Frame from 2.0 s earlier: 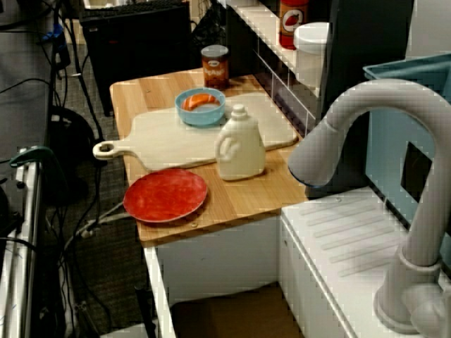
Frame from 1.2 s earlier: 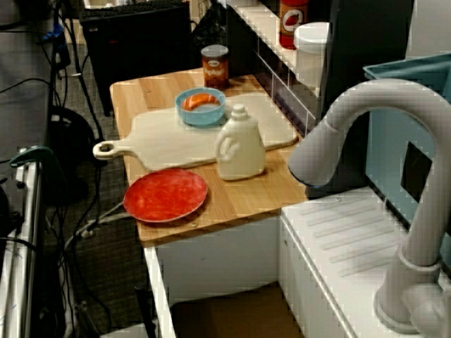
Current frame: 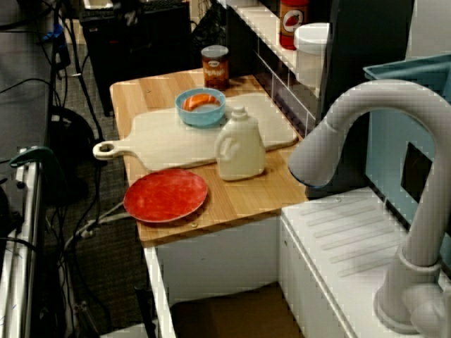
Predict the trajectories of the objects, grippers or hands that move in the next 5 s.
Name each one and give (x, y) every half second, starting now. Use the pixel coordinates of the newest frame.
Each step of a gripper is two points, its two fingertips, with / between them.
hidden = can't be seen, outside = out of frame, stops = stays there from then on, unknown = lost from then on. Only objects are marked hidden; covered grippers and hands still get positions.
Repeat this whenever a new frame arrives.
white plastic jug: (240, 146) (240, 146) (240, 146) (240, 146) (240, 146) (240, 146) (240, 146) (240, 146) (238, 144) (232, 141) (227, 137)
black robot gripper: (142, 46)/(137, 30) (155, 56)/(149, 38) (193, 64)/(184, 45) (216, 79)/(205, 60) (228, 102)/(216, 80) (234, 117)/(222, 95) (236, 120)/(225, 97) (239, 122)/(227, 100) (245, 128)/(232, 106) (244, 128)/(232, 109) (243, 128)/(233, 113)

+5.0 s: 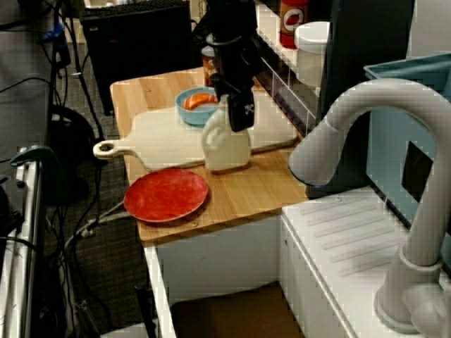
white plastic jug: (227, 137) (212, 89) (188, 65) (155, 52) (159, 49) (173, 49) (171, 50) (165, 59) (160, 68) (161, 71) (164, 73)
black robot gripper: (243, 128)/(233, 113) (227, 74)/(218, 61) (200, 50)/(192, 38) (165, 38)/(159, 27) (169, 38)/(162, 27) (183, 40)/(176, 29) (181, 43)/(175, 32) (174, 52)/(168, 42) (168, 61)/(162, 51) stops

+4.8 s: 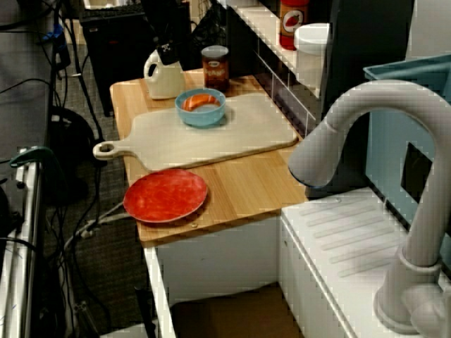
black robot gripper: (171, 63)/(166, 49) (171, 59)/(164, 44) (176, 46)/(168, 30) (180, 32)/(173, 17) (194, 49)/(185, 32) (207, 71)/(197, 53) (206, 80)/(195, 62) (200, 102)/(190, 84) (200, 104)/(191, 86) (203, 105)/(194, 87) (206, 106)/(197, 89)

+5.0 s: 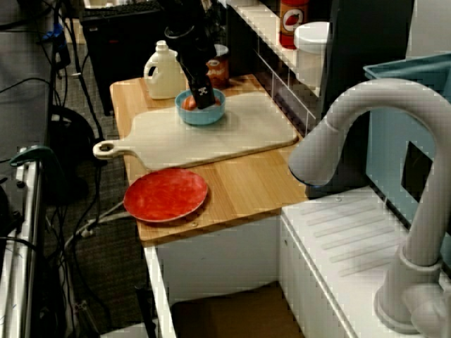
toy salmon sushi: (201, 104) (200, 105) (199, 105) (200, 88) (201, 70) (191, 65) (174, 71) (162, 93) (155, 111) (157, 132) (154, 161)
black robot gripper: (206, 106)/(197, 89) (201, 109)/(194, 93) (195, 111)/(191, 97) (196, 92)/(192, 79) (196, 74)/(192, 61) (186, 68)/(183, 56) (168, 75)/(166, 62) (154, 98)/(153, 84) (146, 115)/(147, 101) (146, 137)/(148, 122) (143, 167)/(146, 151)

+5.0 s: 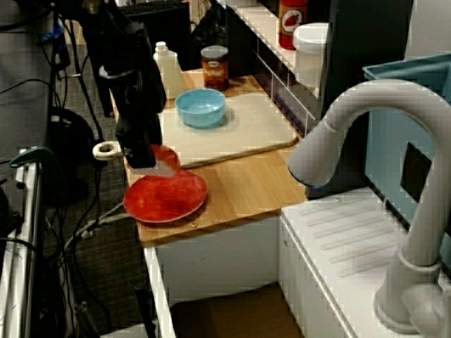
toy salmon sushi: (154, 161) (160, 173) (163, 182) stops
black robot gripper: (143, 167)/(146, 151) (150, 180)/(152, 162) (154, 176)/(156, 156) (156, 145)/(156, 124) (157, 114)/(156, 92) (181, 107)/(176, 85) (204, 99)/(196, 79) (222, 94)/(212, 76) (217, 103)/(207, 84) (211, 113)/(202, 94) (211, 117)/(202, 97)

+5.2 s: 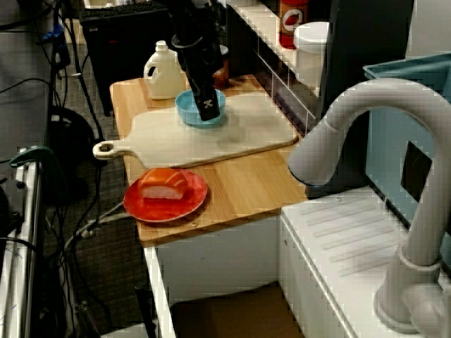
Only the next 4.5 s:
light blue bowl: (201, 108) (201, 108) (202, 110) (206, 114) (209, 117) (212, 121) stops
black robot gripper: (211, 118)/(202, 99) (212, 125)/(203, 105) (213, 134)/(206, 113) (214, 143)/(207, 120) (215, 152)/(208, 128) (217, 155)/(210, 131) (220, 142)/(211, 119) (221, 135)/(213, 113) (228, 145)/(218, 123) (232, 158)/(223, 136)

